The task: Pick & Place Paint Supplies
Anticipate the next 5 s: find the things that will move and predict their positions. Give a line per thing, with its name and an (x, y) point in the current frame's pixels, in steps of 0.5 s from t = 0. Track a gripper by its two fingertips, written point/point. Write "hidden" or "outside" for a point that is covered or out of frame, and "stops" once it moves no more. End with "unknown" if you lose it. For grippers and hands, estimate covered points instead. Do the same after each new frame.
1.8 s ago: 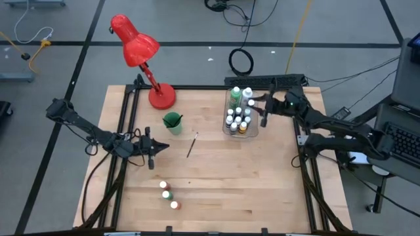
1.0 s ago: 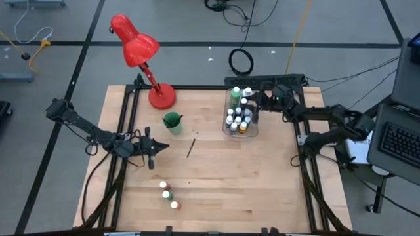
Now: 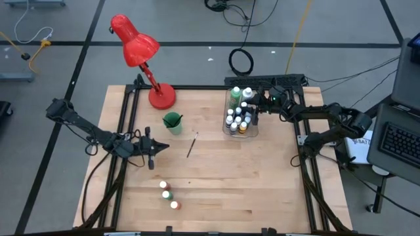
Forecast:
red paint bottle: (165, 186) (165, 186) (165, 186) (165, 186) (165, 186) (165, 186) (165, 186) (165, 186) (165, 186) (165, 186) (189, 160)
robot's left gripper: (170, 146)/(170, 146) (170, 146)/(170, 146) (170, 146)/(170, 146) (170, 141)/(170, 142) (172, 145)/(172, 146) (166, 168)/(166, 168) (168, 180)/(168, 181) (167, 180)/(164, 190) (168, 179)/(164, 191) (167, 183)/(165, 189) (174, 169)/(173, 174)
robot's right gripper: (240, 105)/(241, 100) (239, 106)/(241, 99) (261, 116)/(260, 109) (265, 121)/(265, 121) (258, 138)/(258, 138) (259, 135)/(259, 135) stops

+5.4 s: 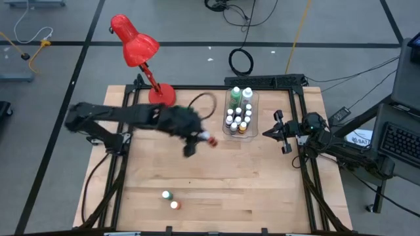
red paint bottle: (209, 139) (226, 123) (229, 122) hidden (225, 126) stops
robot's left gripper: (207, 135)/(207, 139) (228, 116)/(229, 120) (228, 120)/(229, 124) (228, 124)/(229, 128) (221, 119)/(223, 129) (189, 135)/(188, 147) (164, 175)/(164, 186) (168, 182)/(167, 200) (169, 190)/(167, 204) (170, 191)/(169, 200) (169, 187)/(169, 191)

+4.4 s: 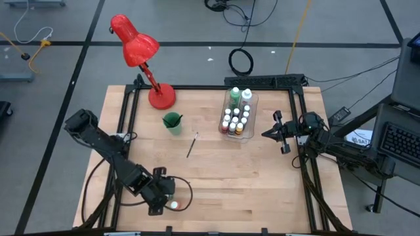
small green paint bottle: (169, 195) hidden hidden (224, 129) (243, 120) (246, 121) hidden (245, 128) stops
robot's left gripper: (170, 190)/(169, 201) (170, 192)/(169, 197) (187, 154)/(187, 158) (222, 126)/(223, 131) (247, 118)/(248, 122) (245, 117)/(246, 120) (246, 120)/(247, 123) (246, 116)/(247, 125) (206, 104)/(209, 114) (181, 137)/(182, 141) (172, 171)/(172, 171)

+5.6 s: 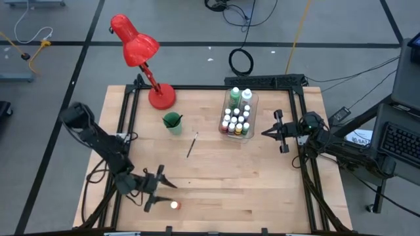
orange paint bottle: (176, 205) (176, 205) (176, 204) (181, 198) (200, 181) (224, 152) (229, 124) (233, 102) (233, 104) stops
robot's left gripper: (177, 190)/(173, 201) (180, 195)/(172, 213) (185, 194)/(176, 211) (183, 199)/(179, 206) (204, 180)/(202, 184) (231, 145)/(230, 150) (238, 100)/(239, 104) (237, 97)/(238, 100) (235, 99)/(236, 102) (235, 99)/(237, 106) (224, 100)/(225, 111)

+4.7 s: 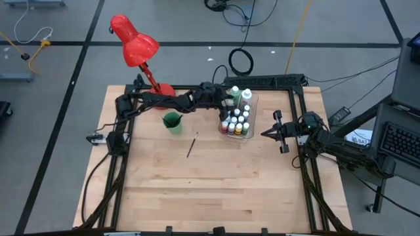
thin black paintbrush: (192, 145) (192, 145) (192, 145) (192, 145) (192, 145) (192, 145) hidden (197, 149) (199, 135) (193, 120) (182, 112)
robot's left gripper: (234, 97)/(237, 106) (199, 113)/(200, 121) (173, 130)/(173, 130) (178, 140)/(178, 140) (187, 155)/(187, 155) (191, 149)/(194, 154) (190, 149)/(193, 154) (191, 155)/(191, 155) (189, 141)/(189, 141) (183, 106)/(183, 106) (178, 108)/(178, 108)

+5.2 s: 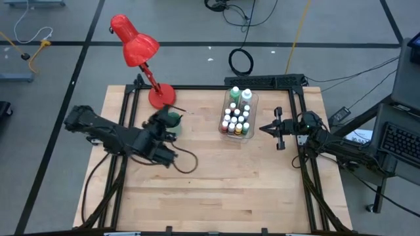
thin black paintbrush: (178, 109) (172, 113) (169, 117) (168, 119) stops
robot's left gripper: (169, 105)/(169, 105) (158, 107)/(158, 107) (156, 110)/(156, 110) (157, 110)/(157, 110) (159, 110)/(159, 110) (160, 114)/(157, 115) (163, 106)/(160, 108) (184, 114)/(186, 119) (197, 155)/(197, 157) (176, 127)/(176, 127) (168, 126)/(168, 126)

